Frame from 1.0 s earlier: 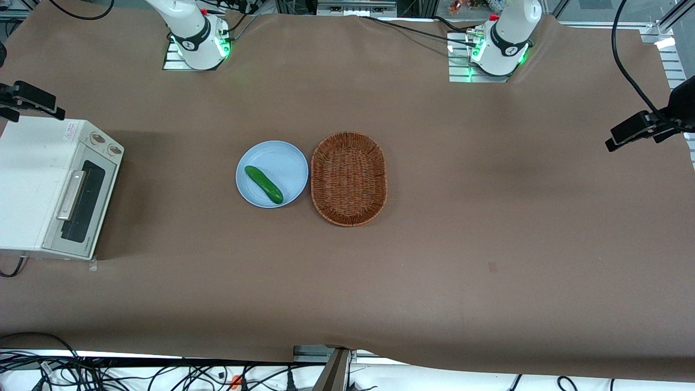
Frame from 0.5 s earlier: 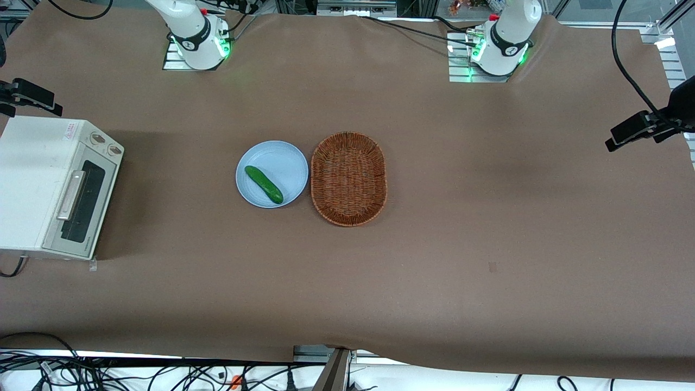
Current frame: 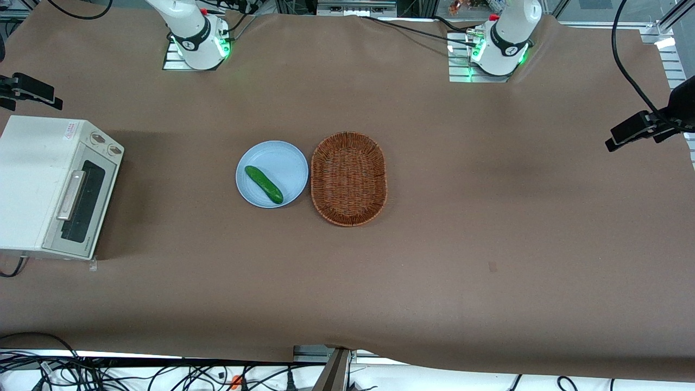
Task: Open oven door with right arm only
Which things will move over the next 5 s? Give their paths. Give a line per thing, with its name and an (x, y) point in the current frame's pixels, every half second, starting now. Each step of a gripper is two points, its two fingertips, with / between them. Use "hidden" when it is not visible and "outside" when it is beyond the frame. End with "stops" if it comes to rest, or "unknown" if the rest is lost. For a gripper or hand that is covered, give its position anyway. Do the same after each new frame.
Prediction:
gripper: (18, 107)/(60, 106) (13, 106)/(57, 106) (15, 107)/(58, 106) (20, 107)/(58, 106) (45, 101)/(50, 101) (56, 126)/(57, 126) (82, 172)/(83, 172) (82, 188)/(82, 188) (64, 192)/(64, 192) stops

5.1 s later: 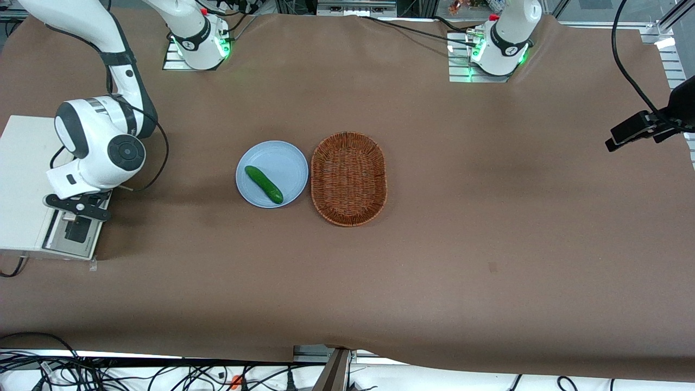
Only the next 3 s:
oven door with glass window: (84, 202) (102, 206) (119, 210) (127, 213) stops
gripper: (71, 194)/(71, 194) (104, 201)/(105, 201) (143, 211)/(143, 211) (158, 216)/(158, 216) (176, 210)/(177, 210) (158, 187)/(165, 188) (80, 158)/(117, 156)

